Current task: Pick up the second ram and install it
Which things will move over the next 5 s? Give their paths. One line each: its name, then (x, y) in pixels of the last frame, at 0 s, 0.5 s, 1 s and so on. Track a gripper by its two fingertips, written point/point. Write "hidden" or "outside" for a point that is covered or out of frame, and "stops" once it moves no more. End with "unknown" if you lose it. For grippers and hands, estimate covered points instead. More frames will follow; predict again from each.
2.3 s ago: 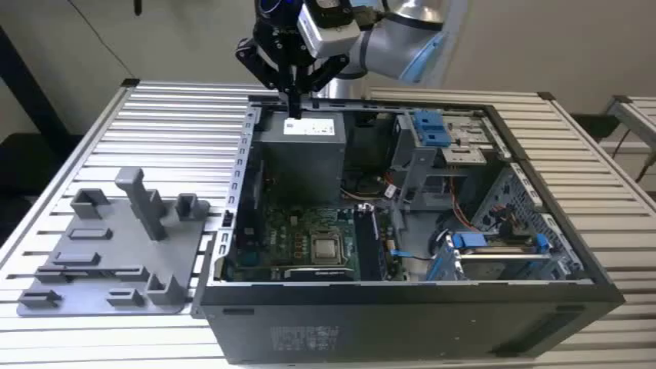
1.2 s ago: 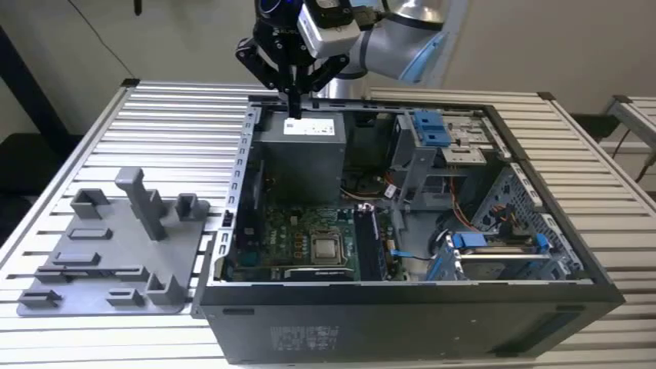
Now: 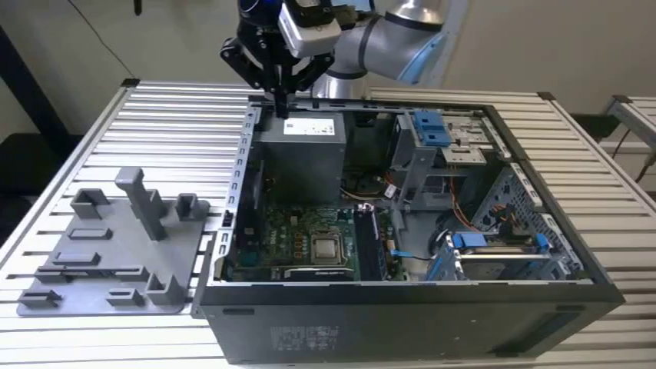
gripper: (284, 113)/(283, 113) (277, 113)/(276, 113) (276, 113)/(275, 113) (274, 113)/(274, 113) (273, 113)/(272, 113) (272, 113)/(272, 113) (272, 113)/(271, 113) (270, 113)/(270, 113) (267, 113)/(266, 113) (262, 113)/(262, 113) (258, 113)/(258, 113)

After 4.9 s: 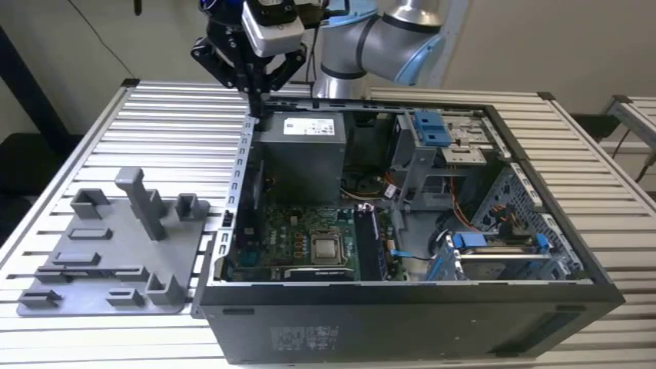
gripper: (259, 113)/(258, 113) (255, 113)/(255, 113) (252, 113)/(251, 113) (248, 113)/(248, 113) (244, 113)/(244, 113) (241, 113)/(241, 113) (239, 113)/(238, 113) (236, 113)/(235, 113) (233, 113)/(233, 113) (228, 113)/(228, 113) (223, 113)/(222, 113)

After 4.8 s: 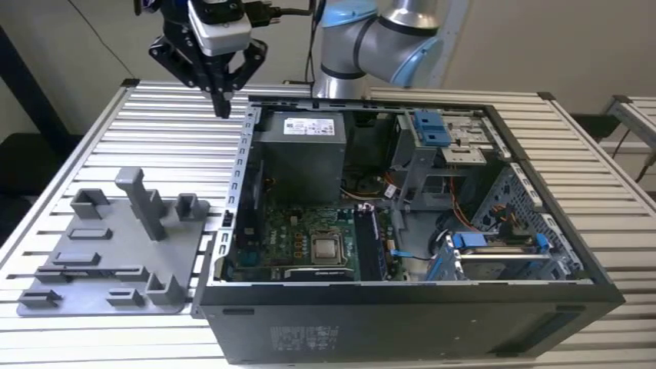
gripper: (225, 113)/(224, 113) (219, 113)/(219, 113) (214, 113)/(214, 113) (209, 113)/(209, 113) (204, 113)/(204, 113) (199, 113)/(199, 113) (193, 113)/(193, 113) (182, 113)/(182, 113) (171, 112)/(170, 112) (154, 112)/(154, 112) (136, 112)/(136, 112)

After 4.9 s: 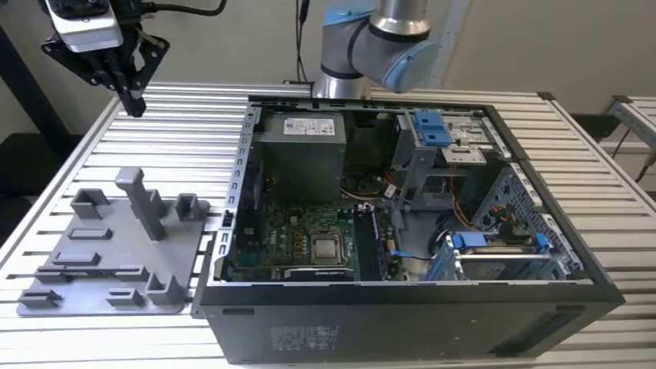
gripper: (140, 112)/(139, 112) (124, 112)/(124, 112) (111, 112)/(110, 112) (99, 112)/(98, 112) (89, 112)/(88, 112) (73, 112)/(72, 112) (62, 112)/(62, 112) (61, 112)/(61, 112) (61, 113)/(61, 113) (60, 115)/(59, 115) (56, 122)/(56, 122)

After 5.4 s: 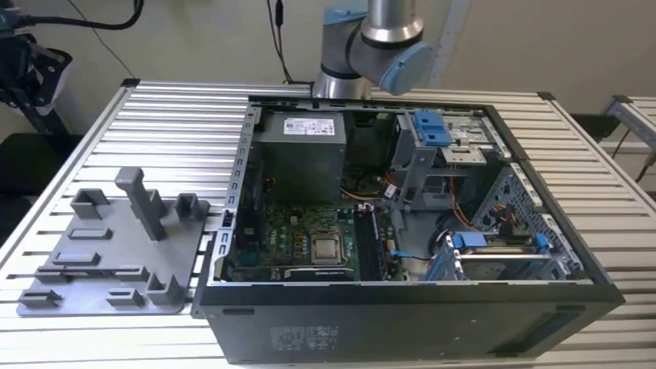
gripper: (52, 130)/(51, 130) (46, 141)/(45, 141) (39, 152)/(39, 152) (35, 161)/(34, 161) stops

